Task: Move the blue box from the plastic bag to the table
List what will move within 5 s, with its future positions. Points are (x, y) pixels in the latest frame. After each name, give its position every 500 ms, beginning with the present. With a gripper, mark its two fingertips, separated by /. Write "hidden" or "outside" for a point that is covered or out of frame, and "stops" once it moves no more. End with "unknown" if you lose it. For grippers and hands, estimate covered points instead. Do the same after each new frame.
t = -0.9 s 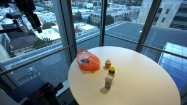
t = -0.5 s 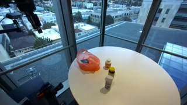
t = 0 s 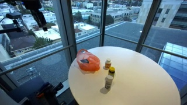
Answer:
gripper: (46, 31)/(42, 28) (60, 30)/(56, 27) (73, 36)/(69, 33) (81, 46)/(77, 42) (81, 46)/(77, 43) (84, 51)/(80, 47) (87, 59)/(83, 54) (87, 62)/(83, 57) (87, 63)/(83, 59) (86, 64)/(83, 60) (87, 63)/(84, 60)

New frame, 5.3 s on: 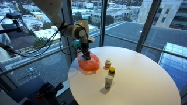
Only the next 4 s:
blue and white box: (85, 58) (86, 54) (89, 58) (96, 65) (99, 71) (100, 76) (101, 78) stops
gripper: (87, 59)/(85, 57) (87, 55)/(85, 53) (91, 60)/(89, 56) (98, 68)/(96, 63) (101, 74)/(99, 69) (101, 76)/(99, 69) (100, 71)/(97, 65) (97, 63)/(91, 58) (94, 55)/(87, 50)

